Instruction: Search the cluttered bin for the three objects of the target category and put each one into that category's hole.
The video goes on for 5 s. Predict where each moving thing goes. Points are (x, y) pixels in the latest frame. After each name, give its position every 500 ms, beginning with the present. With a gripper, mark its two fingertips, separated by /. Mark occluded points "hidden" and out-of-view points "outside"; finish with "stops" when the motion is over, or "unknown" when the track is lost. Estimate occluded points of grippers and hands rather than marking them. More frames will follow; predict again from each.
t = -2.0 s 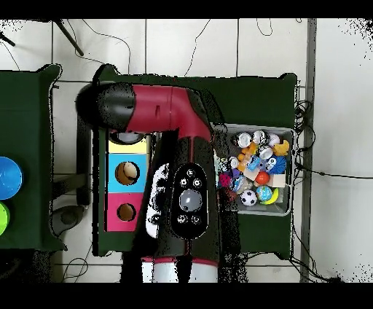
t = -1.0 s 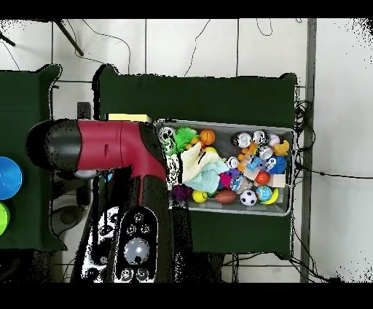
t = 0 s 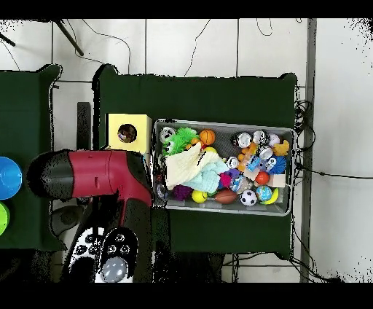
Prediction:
multicolored polka-dot cloth: hidden (109, 154) (111, 147) (113, 142) (114, 141) (118, 137) (118, 137) (119, 138) (121, 139) (124, 138) (125, 135)
gripper: (110, 162)/(110, 162) (110, 161)/(110, 161) (113, 152)/(113, 152) (114, 148)/(114, 148) (115, 146)/(115, 146) (118, 142)/(118, 142) (119, 143)/(119, 143) (119, 144)/(119, 144) (121, 145)/(121, 145) (124, 142)/(124, 142) (126, 140)/(126, 140)

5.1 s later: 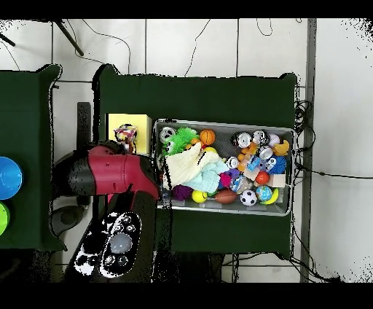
multicolored polka-dot cloth: (126, 135) (126, 134) (126, 133) (126, 132) (126, 130) (126, 129) stops
gripper: (126, 140)/(126, 140) (129, 143)/(129, 143) (129, 143)/(129, 143) (129, 143)/(129, 143) (129, 139)/(129, 139) (129, 137)/(129, 137) (129, 137)/(129, 137) (129, 137)/(129, 137) (129, 136)/(129, 136) (129, 135)/(132, 134) (127, 134)/(135, 133)

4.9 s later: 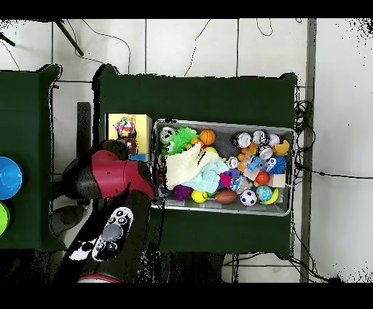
gripper: (127, 134)/(135, 133) (127, 134)/(135, 133) (130, 134)/(131, 133) (131, 134)/(131, 134) (127, 134)/(134, 133) (126, 134)/(135, 133) (125, 135)/(134, 134) (122, 141)/(134, 140) (122, 144)/(134, 143) stops

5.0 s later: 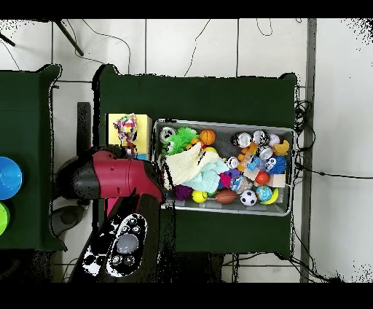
gripper: (122, 145)/(134, 144) (128, 145)/(128, 145) (127, 145)/(127, 145) (121, 145)/(133, 145) (121, 145)/(133, 145) (118, 143)/(131, 142) (120, 144)/(133, 143) (125, 138)/(138, 138) (123, 138)/(137, 138) (122, 138)/(136, 138) (126, 138)/(130, 138)

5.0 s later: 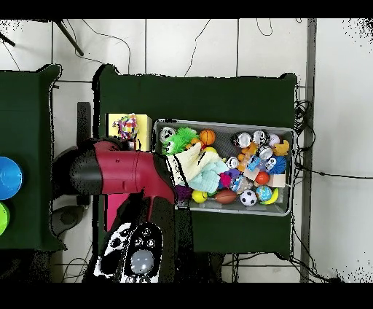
gripper: (126, 138)/(130, 138) (128, 138)/(128, 138) (129, 137)/(129, 137) (132, 131)/(132, 131) (129, 123)/(129, 123) (127, 120)/(127, 120) (129, 123)/(129, 123) (130, 126)/(130, 126) (131, 128)/(131, 128) (131, 128)/(131, 128) (132, 131)/(132, 131)

